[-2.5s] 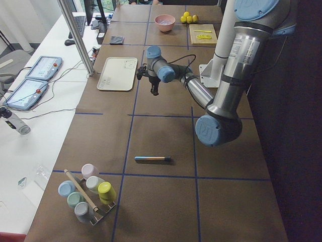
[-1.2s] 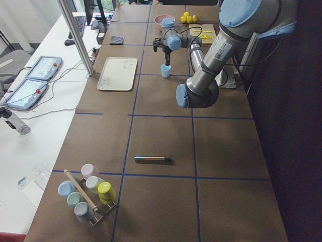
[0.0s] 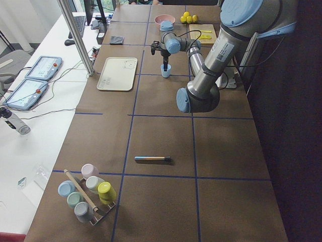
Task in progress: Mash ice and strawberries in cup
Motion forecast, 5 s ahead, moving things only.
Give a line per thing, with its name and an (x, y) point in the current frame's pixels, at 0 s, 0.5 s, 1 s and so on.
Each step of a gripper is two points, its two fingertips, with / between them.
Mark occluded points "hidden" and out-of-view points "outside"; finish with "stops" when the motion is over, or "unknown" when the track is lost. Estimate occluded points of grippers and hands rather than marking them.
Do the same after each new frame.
metal muddler with black tip: (153, 159) (153, 159) (153, 159) (153, 159) (153, 159) (153, 159) (153, 159) (153, 159) (153, 159) (146, 143) (137, 122)
robot's left gripper: (164, 73)/(164, 65) (148, 95)/(152, 86) (143, 129)/(148, 118) (146, 147)/(151, 134) (145, 160)/(148, 147) (142, 160)/(144, 148) (143, 162)/(145, 151) (143, 162)/(145, 152) (144, 164)/(146, 154) (145, 161)/(146, 157) (137, 149)/(139, 145)

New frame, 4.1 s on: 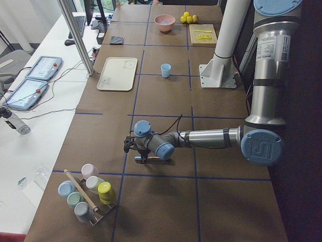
metal muddler with black tip: (153, 159) (143, 138) (134, 116) (125, 95) (134, 75) (144, 55) (152, 47) (159, 51) (165, 56) stops
robot's left gripper: (145, 164)/(146, 154) (144, 160)/(145, 156) (133, 140)/(135, 137) (119, 97)/(123, 95) (127, 62)/(131, 61) (138, 46)/(142, 46) (151, 39)/(155, 39) (160, 45)/(164, 44) (162, 49)/(165, 48) (164, 52)/(168, 51) (164, 54)/(168, 53)

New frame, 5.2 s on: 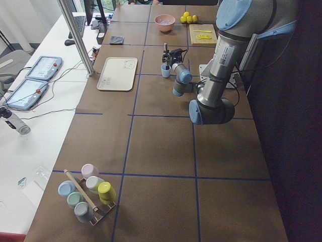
metal muddler with black tip: (167, 58) (161, 56) (156, 54) (149, 61) (142, 77) (140, 97) (143, 120) (145, 143) (149, 151) (152, 156) (154, 159)
robot's left gripper: (164, 52)/(167, 51) (158, 43)/(161, 42) (151, 44)/(155, 43) (146, 53)/(149, 52) (134, 71)/(137, 70) (130, 94)/(132, 92) (133, 125)/(134, 122) (138, 150)/(138, 146) (143, 159)/(143, 155) (145, 162)/(145, 158) (147, 162)/(148, 156)

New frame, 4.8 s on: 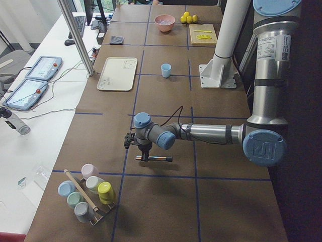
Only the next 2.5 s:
robot's left gripper: (146, 161)/(147, 157) (146, 163)/(148, 151) (140, 168)/(145, 154) (134, 181)/(138, 163) (135, 177)/(138, 159) (137, 178)/(140, 159)

